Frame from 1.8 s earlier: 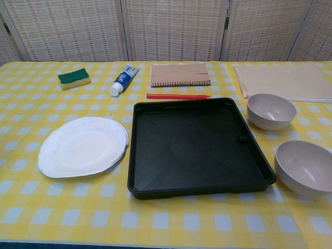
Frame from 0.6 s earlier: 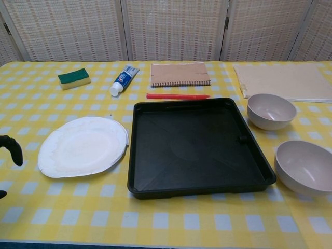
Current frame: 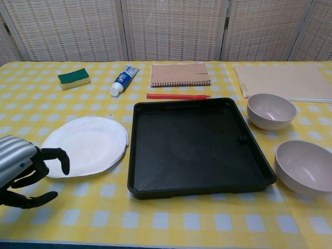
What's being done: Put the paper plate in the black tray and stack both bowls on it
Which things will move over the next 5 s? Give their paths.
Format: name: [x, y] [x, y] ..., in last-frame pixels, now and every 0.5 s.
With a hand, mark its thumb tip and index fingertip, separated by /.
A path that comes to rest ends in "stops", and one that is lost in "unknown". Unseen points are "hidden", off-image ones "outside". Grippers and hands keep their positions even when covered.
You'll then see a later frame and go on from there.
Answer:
white paper plate: [84, 147] [84, 147] [84, 146] [85, 141] [84, 127] [91, 96] [147, 108] [170, 122] [180, 128] [182, 138] [182, 140]
left robot hand: [57, 194]/[66, 173] [62, 185]/[72, 166] [65, 177]/[73, 159] [64, 167]/[66, 160] [58, 142]/[57, 138] [62, 115]/[60, 110] [118, 123]/[118, 118] [143, 141]/[148, 130] [159, 146]/[166, 133] [163, 164]/[185, 113] [109, 147]/[132, 78]

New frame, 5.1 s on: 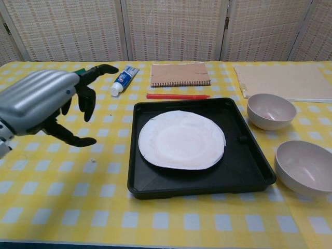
beige bowl: [307, 168] [307, 168] [307, 168] [307, 168] [304, 157] [278, 126] [214, 117] [191, 125] [186, 127] stops
right robot hand: outside outside [331, 179]/[331, 153] [331, 196]/[330, 181] [328, 186]/[331, 178] [297, 154]/[301, 147] [231, 136]/[232, 130] [206, 143]/[206, 136] [242, 124]/[224, 102] [295, 115]/[272, 89] [298, 124]/[285, 109]

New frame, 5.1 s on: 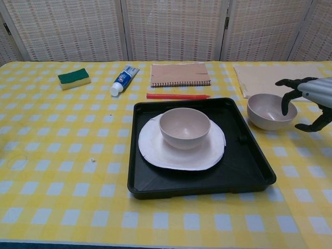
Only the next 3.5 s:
beige bowl: [271, 112] [273, 113] [264, 101] [227, 97] [199, 108] [185, 121] stops
right robot hand: [296, 126]/[285, 114] [284, 128]/[284, 121] [275, 121]/[276, 115] [240, 118]/[242, 111] [212, 128]/[212, 121] [203, 131]/[193, 123] [277, 105]/[251, 54] outside

